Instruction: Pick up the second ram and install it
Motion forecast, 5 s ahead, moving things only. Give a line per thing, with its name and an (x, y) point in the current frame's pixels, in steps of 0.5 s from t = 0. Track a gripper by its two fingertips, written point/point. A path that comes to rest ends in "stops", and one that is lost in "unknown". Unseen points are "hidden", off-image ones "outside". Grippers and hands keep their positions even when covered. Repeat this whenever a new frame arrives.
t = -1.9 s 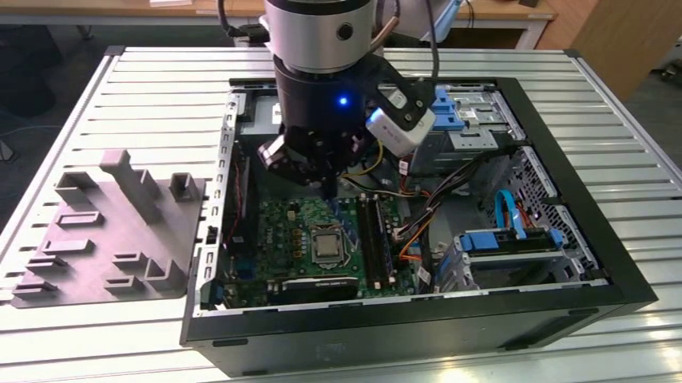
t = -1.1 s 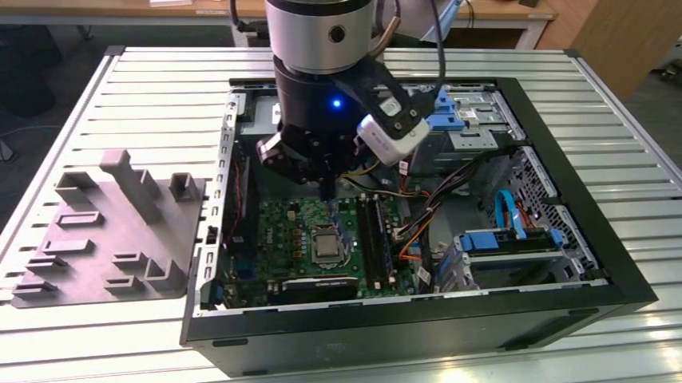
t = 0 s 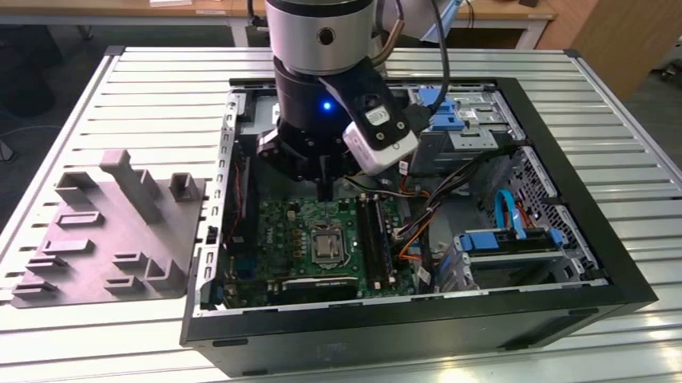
blue RAM stick: (325, 198) (325, 198) (325, 197) (325, 197) (325, 197) (334, 197) (342, 198) (356, 199) (369, 199) (382, 200) (381, 202)
gripper: (335, 207)/(332, 208) (335, 208)/(332, 208) (335, 203)/(332, 203) (335, 203)/(332, 203) (336, 204)/(333, 204) (341, 205)/(338, 205) (352, 206)/(349, 206) (364, 206)/(361, 207) (381, 207)/(378, 207) (388, 207)/(385, 207) (387, 209)/(384, 209)

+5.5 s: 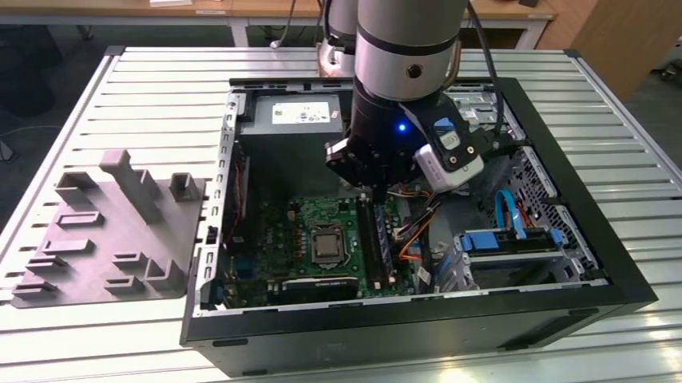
blue RAM stick: (380, 203) (380, 206) (379, 208) (379, 211) (379, 214) (379, 218) stops
gripper: (387, 209)/(384, 210) (387, 211)/(384, 211) (386, 214)/(383, 214) (386, 217)/(383, 217) (386, 220)/(383, 220) (385, 224)/(383, 224) stops

